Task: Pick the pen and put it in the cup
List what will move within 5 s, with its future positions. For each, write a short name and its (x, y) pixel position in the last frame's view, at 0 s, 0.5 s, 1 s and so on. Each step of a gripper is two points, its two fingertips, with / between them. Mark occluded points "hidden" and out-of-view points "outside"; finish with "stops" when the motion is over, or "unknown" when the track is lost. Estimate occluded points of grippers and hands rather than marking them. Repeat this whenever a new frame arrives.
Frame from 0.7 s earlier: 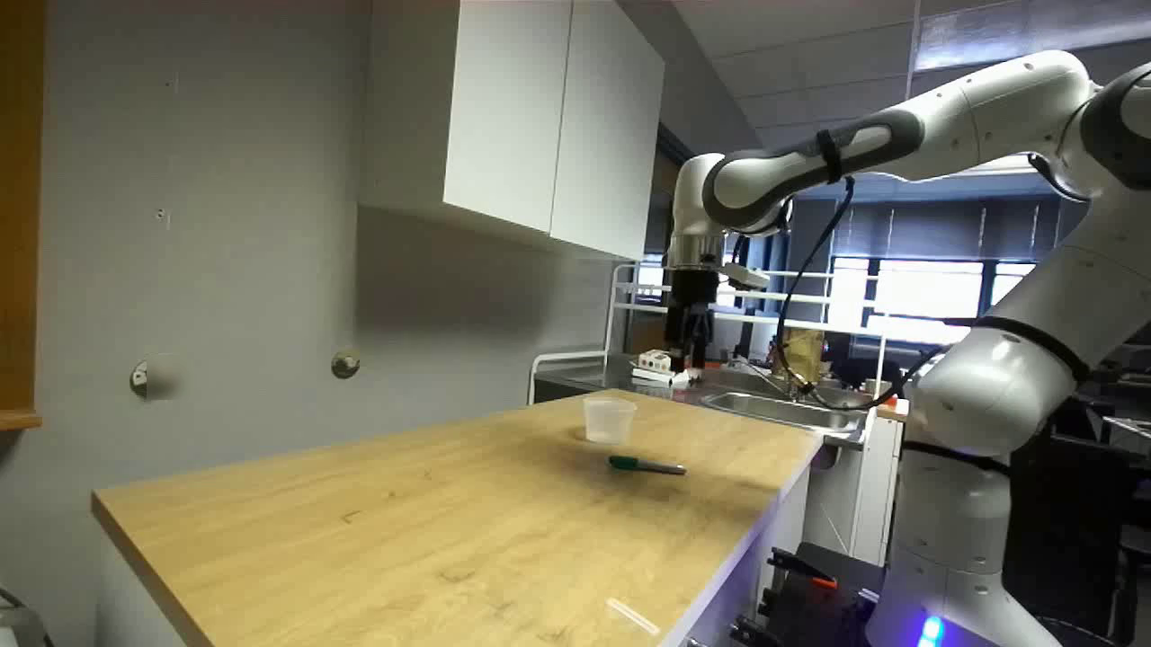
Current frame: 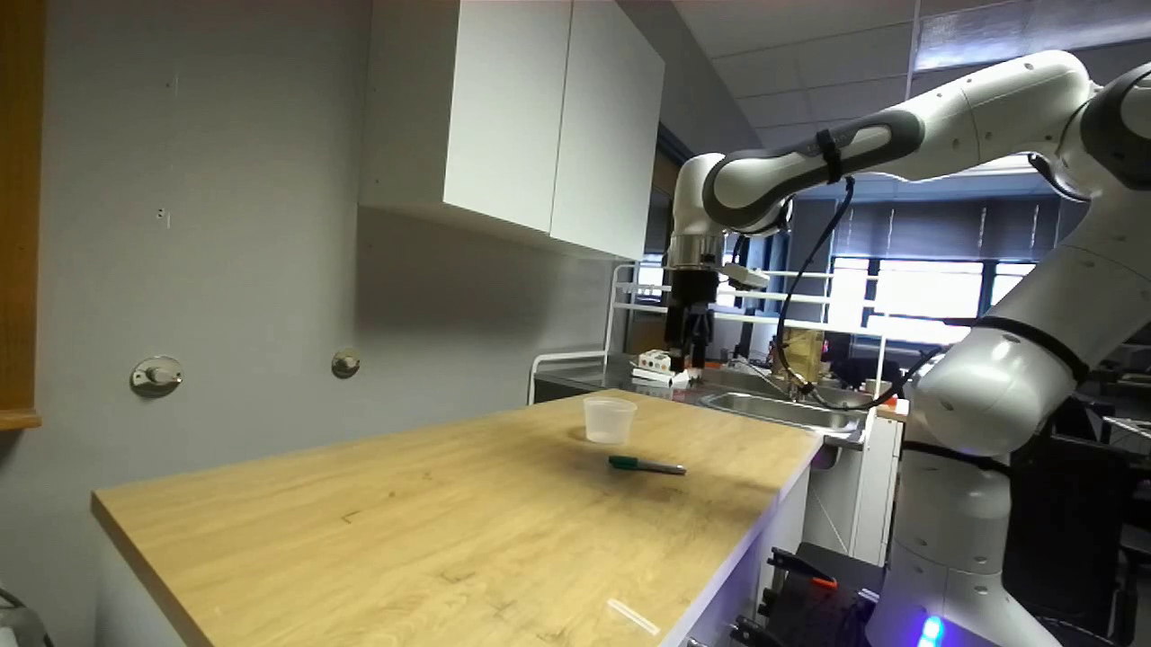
green-capped marker pen: (647, 465) (647, 465) (647, 465) (647, 465) (647, 465) (647, 465) (647, 466) (642, 457) (627, 424) (612, 392) (614, 351)
gripper: (696, 366)/(677, 370) (696, 366)/(677, 370) (696, 366)/(677, 370) (681, 383)/(661, 388) (669, 414)/(655, 421) (663, 440)/(654, 449) (653, 455)/(646, 466) (646, 466)/(643, 470) (638, 452)/(637, 455) (614, 395)/(610, 397) (612, 343)/(606, 344)

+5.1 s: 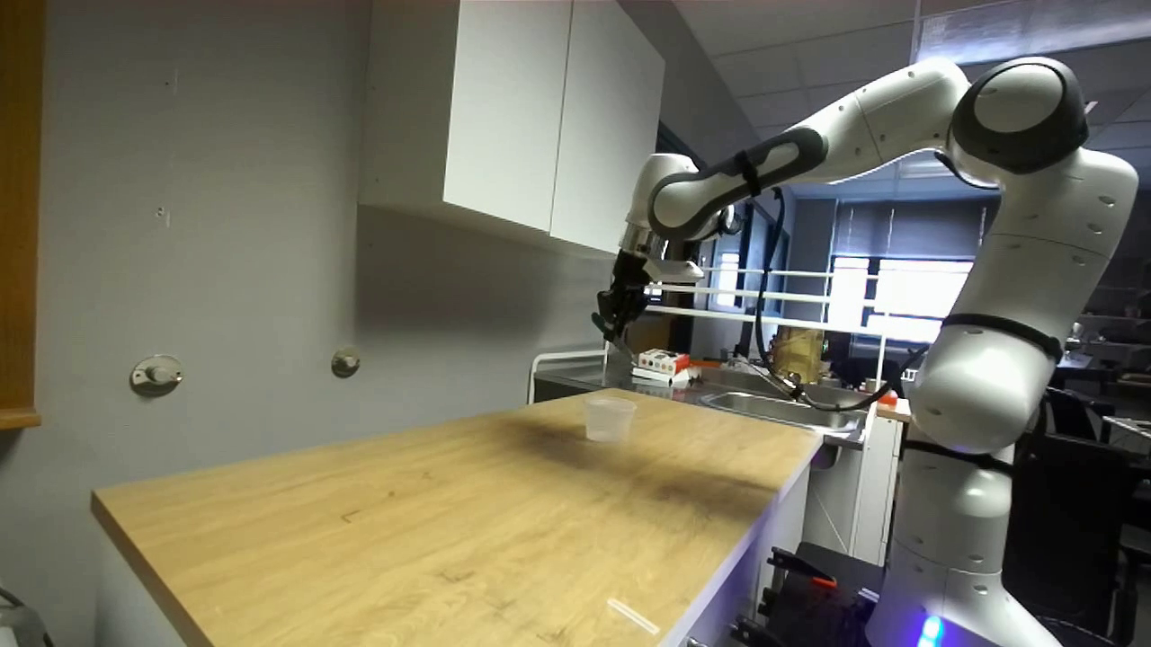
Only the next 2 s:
green-capped marker pen: (615, 340) (610, 363) (605, 386) (604, 403) (608, 417)
gripper: (615, 338)/(610, 339) (616, 350)/(610, 350) (607, 385)/(601, 386) (606, 399)/(596, 400) (619, 390)/(592, 395)

